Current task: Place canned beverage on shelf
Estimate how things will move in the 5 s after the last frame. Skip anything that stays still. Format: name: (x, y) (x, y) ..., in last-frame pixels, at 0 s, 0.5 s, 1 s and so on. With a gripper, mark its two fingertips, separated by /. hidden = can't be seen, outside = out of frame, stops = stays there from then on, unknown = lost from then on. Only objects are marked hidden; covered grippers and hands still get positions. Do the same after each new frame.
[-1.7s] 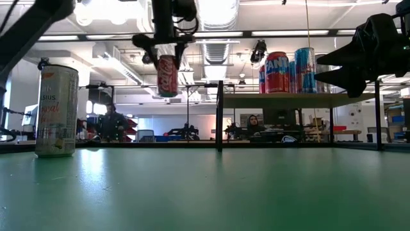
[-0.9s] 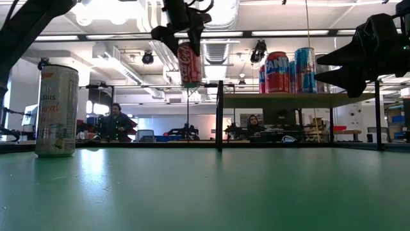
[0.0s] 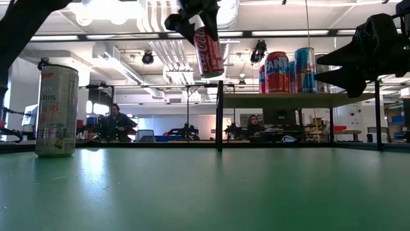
red Coca-Cola can: (209, 53) (224, 75) (240, 98) (251, 115) (246, 116) (241, 122) stops
robot's left gripper: (198, 49)/(213, 42) (208, 56)/(228, 45) (231, 89)/(256, 80) (233, 108)/(260, 101) (228, 109)/(254, 103) (223, 115)/(250, 110) (222, 108)/(258, 101) (180, 73)/(222, 70) (76, 59)/(123, 64) (26, 76)/(78, 82) (48, 98)/(78, 100)

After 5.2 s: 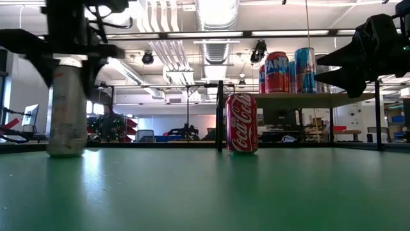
tall white Celsius can: (67, 111) (140, 87) (186, 90) (210, 101) (218, 103) (217, 108) (216, 111) stops
robot's left gripper: (57, 98)/(84, 99) (128, 74)/(152, 75) (177, 75)/(200, 75) (197, 90)/(221, 89) (199, 92)/(225, 90) (197, 92)/(223, 91) (197, 100)/(223, 98) (190, 91)/(230, 89) (165, 63)/(205, 59) (52, 47)/(108, 56) outside

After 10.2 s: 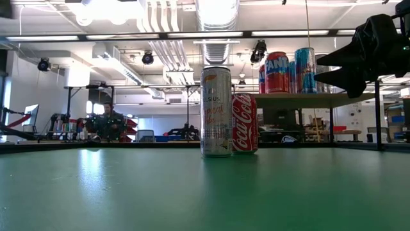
red Coca-Cola can: hidden (55, 84) (133, 90) (203, 86) (233, 98) (226, 107) (219, 114) (220, 116) (224, 116) stops
robot's left gripper: outside (28, 90)/(88, 89) (113, 91)/(158, 93) (181, 94)/(221, 94) (212, 103)/(250, 99) (199, 109)/(237, 108) (196, 117)/(237, 117) (197, 101)/(249, 97) (169, 58)/(217, 50) (128, 73)/(162, 56) (130, 96)/(145, 71)

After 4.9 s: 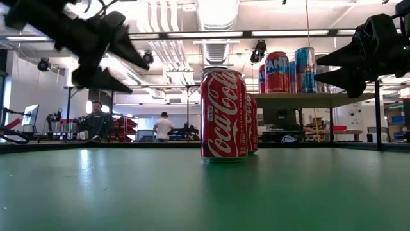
robot's left gripper: (132, 91)/(148, 68) (136, 78)/(142, 64) (125, 71)/(131, 58) (110, 78)/(117, 65) (102, 78)/(110, 65) stops
robot's right gripper: (317, 71)/(315, 84) (317, 71)/(315, 84) (317, 71)/(315, 84) (317, 71)/(315, 84) (317, 71)/(315, 84) (317, 71)/(315, 84) (317, 71)/(315, 84) (313, 68)/(314, 81) (309, 74)/(324, 87) (295, 78)/(317, 85) (271, 81)/(295, 85)

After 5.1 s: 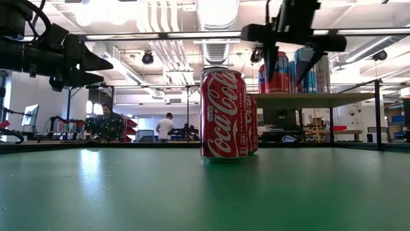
red Coca-Cola can: (242, 123) (242, 123) (242, 123) (242, 123) (242, 123) (245, 122) (254, 96) (255, 69) (250, 63) (247, 67) (245, 69)
robot's right gripper: (266, 83)/(291, 86) (239, 82)/(276, 87) (225, 87)/(261, 94) (221, 105)/(258, 111) (222, 112)/(258, 116) (224, 111)/(252, 115) (235, 85)/(263, 87) (238, 56)/(264, 58) (238, 56)/(262, 58) (235, 59)/(257, 62) (234, 62)/(256, 65)

